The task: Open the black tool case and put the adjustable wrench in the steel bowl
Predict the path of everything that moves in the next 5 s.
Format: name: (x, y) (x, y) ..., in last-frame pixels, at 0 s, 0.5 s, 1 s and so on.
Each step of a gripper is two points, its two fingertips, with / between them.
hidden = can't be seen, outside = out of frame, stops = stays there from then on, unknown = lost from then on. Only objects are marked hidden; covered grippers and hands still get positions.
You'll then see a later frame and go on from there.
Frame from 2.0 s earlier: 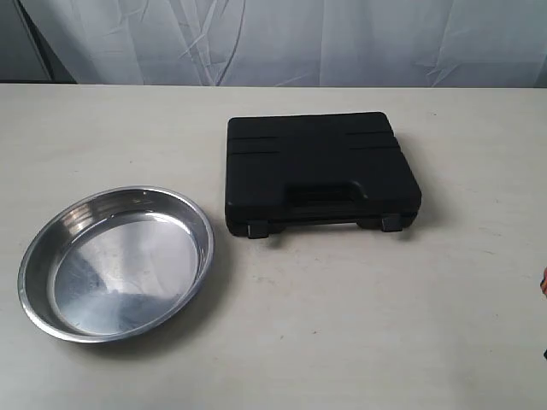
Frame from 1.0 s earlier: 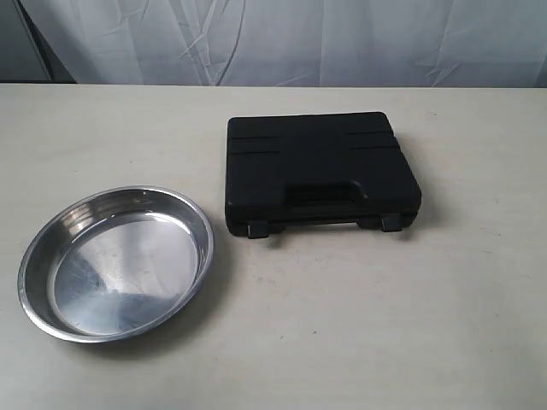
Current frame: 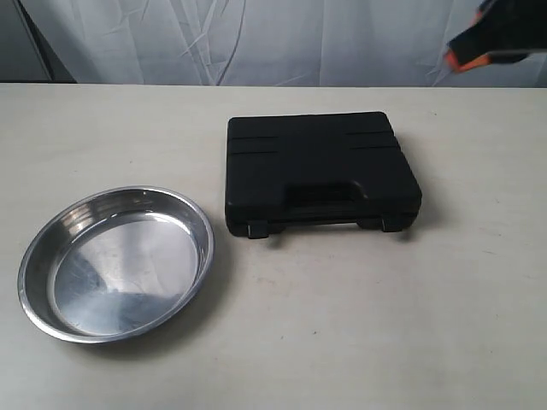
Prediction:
black tool case: (321, 174) (321, 174) (321, 174) (321, 174) (326, 179) (331, 185) (341, 188) (369, 178) (417, 169) (442, 169) (442, 171)
black-handled adjustable wrench: hidden hidden hidden hidden hidden hidden (352, 195) (366, 202) (389, 199) (410, 201) (404, 199)
robot's right gripper: (439, 64)/(439, 64) (335, 194)/(336, 190) (328, 222)/(337, 192) (322, 233)/(331, 206) (332, 237)/(335, 223) (335, 205)/(338, 193) (326, 143)/(333, 132) (367, 103)/(376, 95) (429, 80)/(440, 76) (509, 70)/(520, 67) outside

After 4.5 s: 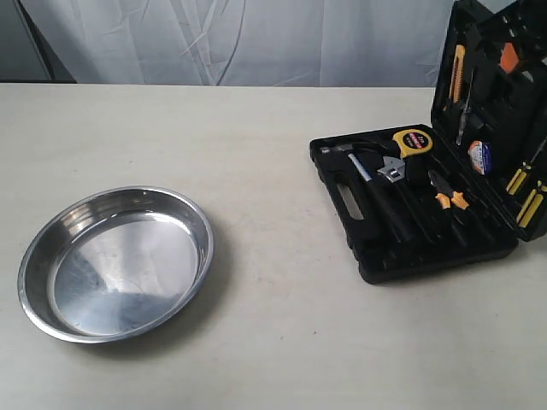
black tool case: (442, 169) (442, 171) (443, 172) (437, 172) (429, 172) (422, 172) (417, 185) (416, 188) (416, 188) (411, 187) (410, 186)
black-handled adjustable wrench: (410, 201) (404, 199) (399, 198) (387, 196) (374, 194) (361, 193) (358, 192) (358, 192) (358, 192) (355, 183) (314, 171)
robot's right gripper: (509, 70)/(520, 67) outside outside outside outside outside outside (365, 154)/(392, 148) (345, 189)/(369, 182) (344, 185)/(363, 180) (342, 145)/(359, 141)

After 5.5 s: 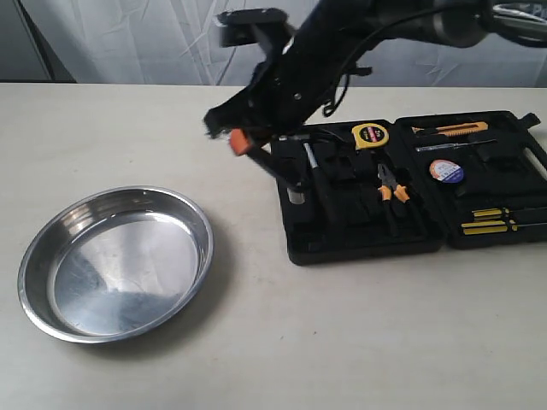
black-handled adjustable wrench: (263, 158) (188, 219) (138, 253) (127, 247) (132, 255) (132, 264) stops
robot's right gripper: (230, 150)/(247, 144) (142, 259)/(158, 246) (111, 249)/(128, 236) (102, 250)/(118, 238) (99, 246)/(122, 230) (88, 255)/(117, 233) (113, 248)/(114, 248) (117, 182)/(117, 182) (236, 174)/(237, 174) (351, 106)/(351, 106) (436, 106)/(436, 106)

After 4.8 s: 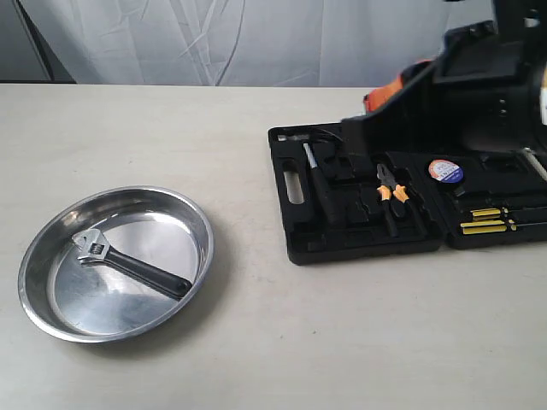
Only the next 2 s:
robot's right gripper: (370, 104)/(371, 104) outside outside outside outside

